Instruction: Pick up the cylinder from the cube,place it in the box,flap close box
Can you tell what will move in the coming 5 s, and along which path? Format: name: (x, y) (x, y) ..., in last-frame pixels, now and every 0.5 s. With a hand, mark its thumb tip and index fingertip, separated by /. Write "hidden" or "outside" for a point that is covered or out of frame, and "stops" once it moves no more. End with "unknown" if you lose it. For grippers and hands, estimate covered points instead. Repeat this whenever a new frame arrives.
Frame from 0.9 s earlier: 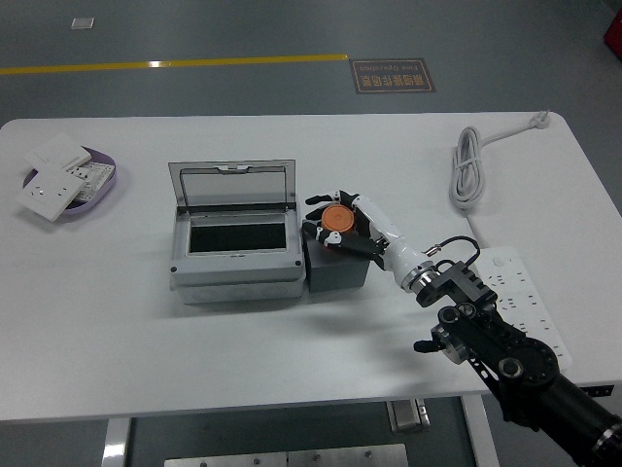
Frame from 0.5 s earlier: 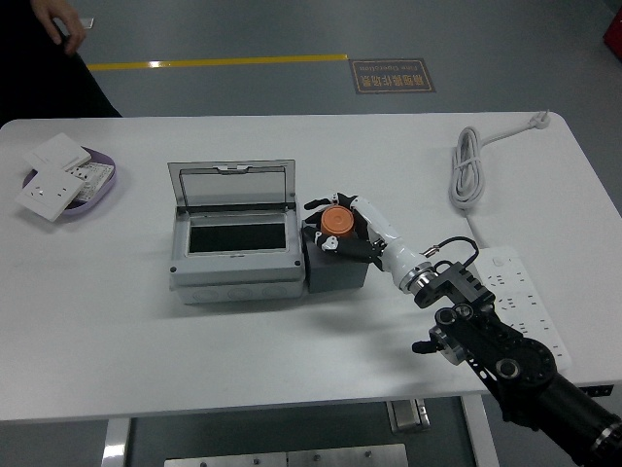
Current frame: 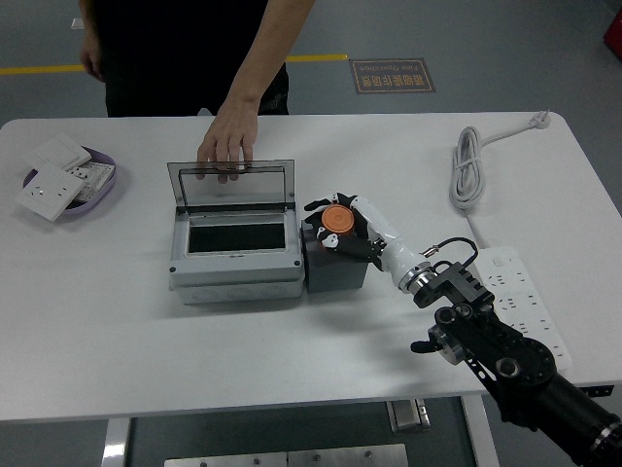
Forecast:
orange cylinder: (337, 224) (311, 211) (265, 227) (249, 226) (252, 214) (254, 212) (259, 217) (260, 223) hidden hidden hidden
white and black robot hand: (318, 232)/(305, 207) (291, 223)/(278, 204) (245, 246)/(233, 216) (233, 246)/(219, 214) (235, 231)/(224, 201) (238, 232)/(225, 200) (241, 238)/(230, 205) (246, 245)/(238, 208) (234, 238)/(226, 199) (214, 223)/(214, 189) (238, 160)/(240, 127)
human hand, right in image: (208, 159)/(200, 178) (221, 165)/(217, 197) stops
human hand, left in image: (98, 74)/(102, 81) (144, 67)/(149, 74) (128, 79)/(136, 88) (133, 94)/(143, 102) (134, 38)/(131, 52) outside outside outside outside outside (103, 8)/(95, 18)

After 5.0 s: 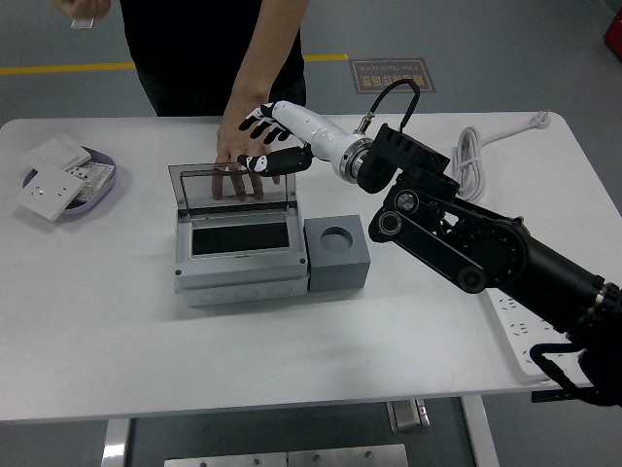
transparent hinged box lid: (233, 186) (233, 186) (234, 196) (235, 206) (240, 231) stops
white and black robot hand: (238, 160)/(240, 127) (245, 175)/(248, 145) (236, 199)/(237, 166) (234, 218)/(233, 183) (226, 236)/(221, 200) (243, 219)/(240, 186) (312, 175)/(315, 145) (362, 162)/(359, 135) (371, 173)/(372, 147) (368, 200)/(376, 164) (375, 196)/(383, 159)
human hand, right in image: (222, 165)/(218, 198) (222, 165)/(218, 198) (222, 164)/(215, 192) (220, 167)/(208, 198) (219, 169)/(208, 202) (166, 144)/(167, 168) outside outside outside outside outside
human hand, left in image: (103, 8)/(95, 18) (126, 62)/(121, 81) (127, 93)/(136, 95) (130, 76)/(138, 81) (127, 58)/(130, 65) (57, 41)/(61, 48) outside outside outside outside outside

